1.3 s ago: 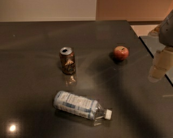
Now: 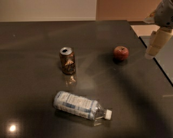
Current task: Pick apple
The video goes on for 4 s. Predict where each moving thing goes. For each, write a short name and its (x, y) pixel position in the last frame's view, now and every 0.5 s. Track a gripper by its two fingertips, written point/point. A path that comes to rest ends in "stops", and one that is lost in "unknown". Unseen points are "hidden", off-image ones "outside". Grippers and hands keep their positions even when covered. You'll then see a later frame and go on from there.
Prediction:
robot gripper: (148, 57)/(145, 21) (142, 55)/(139, 23) (137, 56)/(134, 27) (132, 58)/(131, 30) (129, 59)/(128, 32) (128, 62)/(126, 36) (125, 61)/(124, 40) (123, 60)/(121, 45) (122, 60)/(121, 47)

